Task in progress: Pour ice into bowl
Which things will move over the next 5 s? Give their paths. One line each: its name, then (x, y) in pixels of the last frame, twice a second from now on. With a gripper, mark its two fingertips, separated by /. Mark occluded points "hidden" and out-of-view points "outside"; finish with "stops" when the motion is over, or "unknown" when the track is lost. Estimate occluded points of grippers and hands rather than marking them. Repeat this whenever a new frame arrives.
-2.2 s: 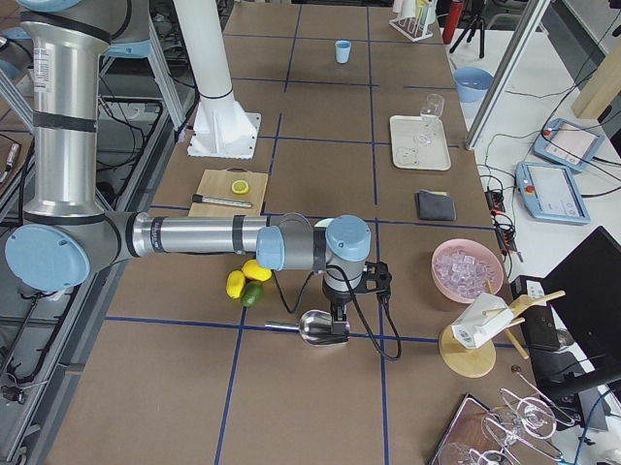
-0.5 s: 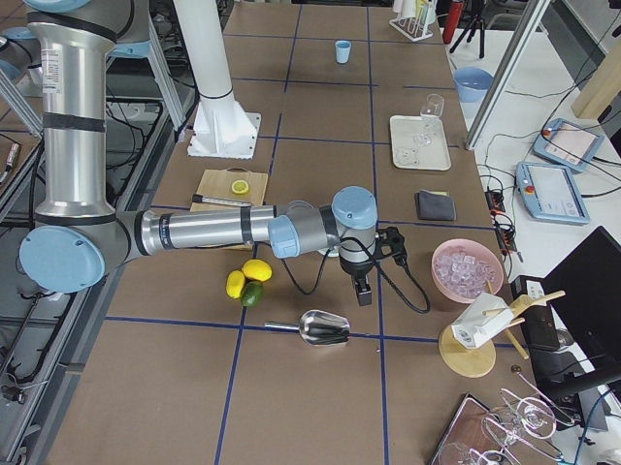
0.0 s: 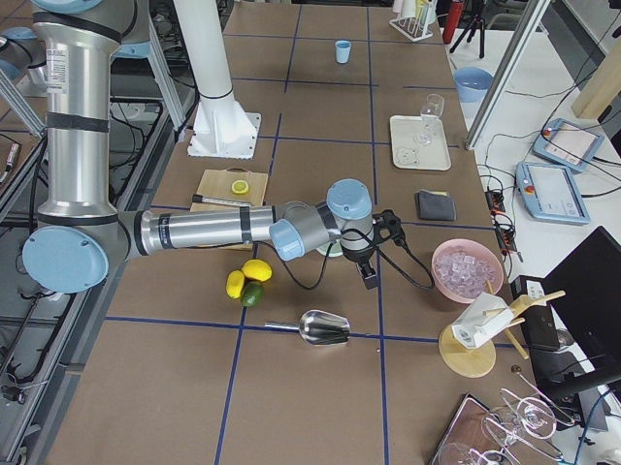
pale green bowl: (334, 238) (334, 238) (334, 238) (334, 238) (334, 238) (344, 209) (355, 176) (348, 135) (342, 112) (339, 106) (337, 105)
robot's right gripper: (357, 256)/(369, 284) (348, 236)/(359, 262) (338, 231)/(345, 254) (336, 242)/(342, 263) (337, 254)/(338, 257) (344, 238)/(345, 239) (356, 188)/(356, 190) (348, 146)/(348, 147) (340, 122)/(340, 123) (337, 115)/(337, 115) (339, 108)/(338, 116)

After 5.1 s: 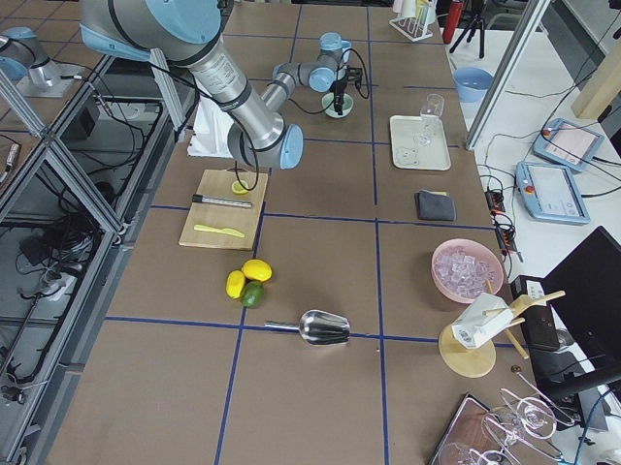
robot's left gripper: outside outside outside outside outside outside/(364, 3) (361, 15)/(356, 25) (348, 28)/(345, 38) (340, 35)/(339, 45) (337, 38)/(337, 48) (338, 45)/(338, 55)
robot's right gripper: (341, 106)/(340, 116) (362, 102)/(363, 117) (382, 138)/(390, 157) (386, 210)/(403, 233) (365, 275)/(380, 304) (353, 288)/(366, 320) stops

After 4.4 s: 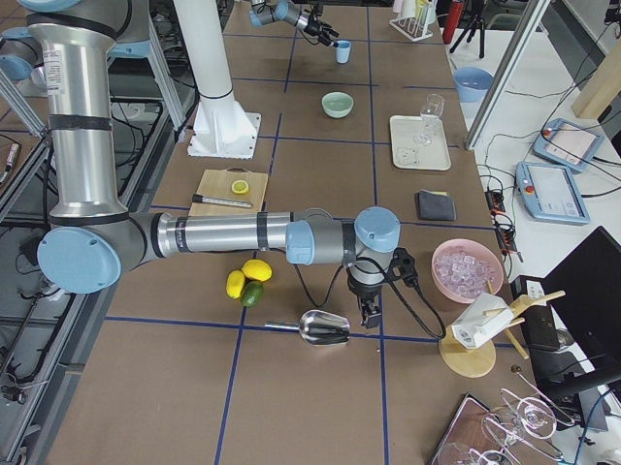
light blue cup: (343, 51) (343, 51) (343, 51) (344, 51) (345, 50) (346, 50) (347, 49) (347, 48) (348, 48) (352, 59) (355, 68)
robot's left gripper: (338, 38)/(337, 47) (338, 44)/(337, 53) (340, 50)/(339, 60) (344, 47)/(345, 56) (347, 51)/(348, 61) (348, 53)/(349, 62) (349, 55)/(350, 62) (351, 55)/(349, 63) (355, 52)/(350, 62) (361, 58)/(355, 71) (366, 66)/(360, 80)

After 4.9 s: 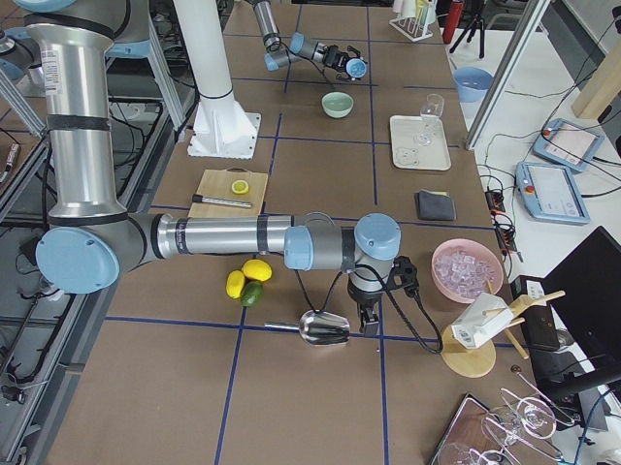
light blue cup: (355, 68) (354, 69) (353, 71) (351, 72) (349, 74) (346, 74) (345, 71) (343, 66) (341, 62) (336, 60) (334, 54)
robot's left gripper: (366, 66)/(360, 80) (364, 69)/(358, 83) (362, 67)/(357, 80) (363, 65)/(358, 77) (359, 67)/(355, 77) (356, 68)/(353, 77) (354, 68)/(351, 77) (354, 64)/(351, 73) (352, 56)/(348, 71) (347, 62)/(340, 74) (344, 65)/(337, 71)

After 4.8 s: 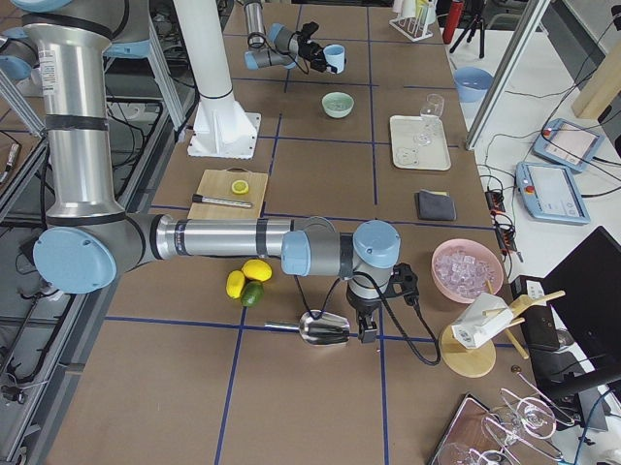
light blue cup: (334, 58) (335, 49) (337, 39) (339, 30) (340, 33) (341, 40) (343, 46) stops
robot's left gripper: (345, 64)/(337, 72) (345, 61)/(339, 67) (344, 44)/(340, 49) (343, 35)/(341, 41) (344, 38)/(344, 44) (346, 46)/(346, 52) (346, 51)/(345, 57) (345, 53)/(345, 60) (344, 53)/(344, 61) (345, 50)/(344, 59) (353, 36)/(353, 44)

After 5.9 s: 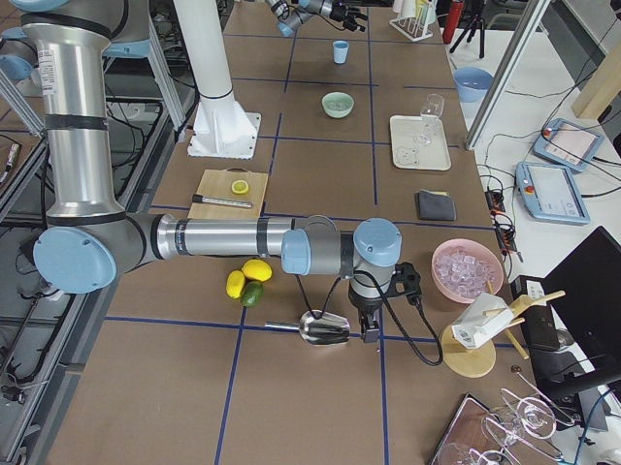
robot's left gripper: (366, 21)/(364, 31) outside/(372, 12) outside outside outside stops
robot's right gripper: (358, 301)/(365, 336) (359, 299)/(367, 334) (368, 292)/(379, 325) (375, 272)/(389, 304) (376, 206)/(389, 233) (364, 138)/(374, 160) (357, 106)/(362, 124) (345, 98)/(347, 113) (337, 108)/(338, 120) (337, 112)/(338, 114) (342, 109)/(342, 110)

